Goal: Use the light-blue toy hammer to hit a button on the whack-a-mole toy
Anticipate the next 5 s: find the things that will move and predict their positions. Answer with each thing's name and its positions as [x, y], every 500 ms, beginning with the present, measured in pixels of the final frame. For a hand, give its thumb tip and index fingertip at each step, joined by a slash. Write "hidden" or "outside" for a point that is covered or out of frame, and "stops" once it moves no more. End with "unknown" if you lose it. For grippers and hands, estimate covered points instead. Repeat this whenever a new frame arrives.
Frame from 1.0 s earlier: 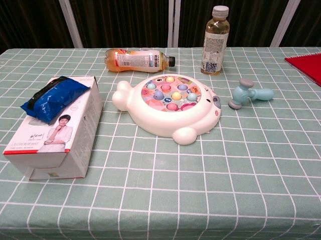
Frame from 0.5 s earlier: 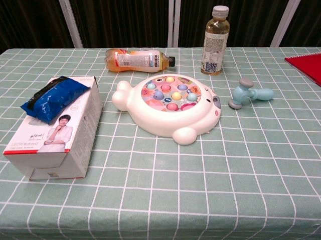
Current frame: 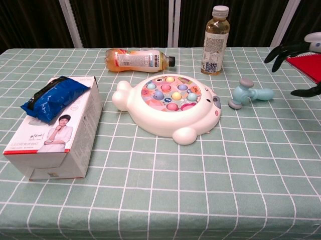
light-blue toy hammer: [250, 94] [250, 94] [250, 94] [250, 93] [251, 91] [244, 72] [223, 67] [209, 66] [195, 81] [203, 67] [206, 62]
black and silver robot hand: [291, 93]/[265, 62] [260, 97]/[245, 83] [249, 99]/[238, 85] [248, 97]/[240, 84] [248, 95]/[243, 80] [241, 77]/[233, 59] [219, 72]/[209, 53] [204, 71]/[195, 52] [190, 86]/[177, 69] [198, 71]/[188, 54] [201, 67]/[191, 50]

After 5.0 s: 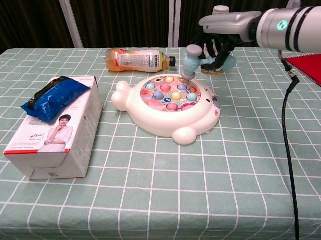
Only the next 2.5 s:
light-blue toy hammer: [206, 62] [242, 82] [254, 94] [253, 96] stops
black and silver robot hand: [201, 67]/[191, 50] [237, 86]/[229, 70] [252, 99]/[245, 84] [255, 104]/[243, 87] [257, 103]/[242, 85] outside

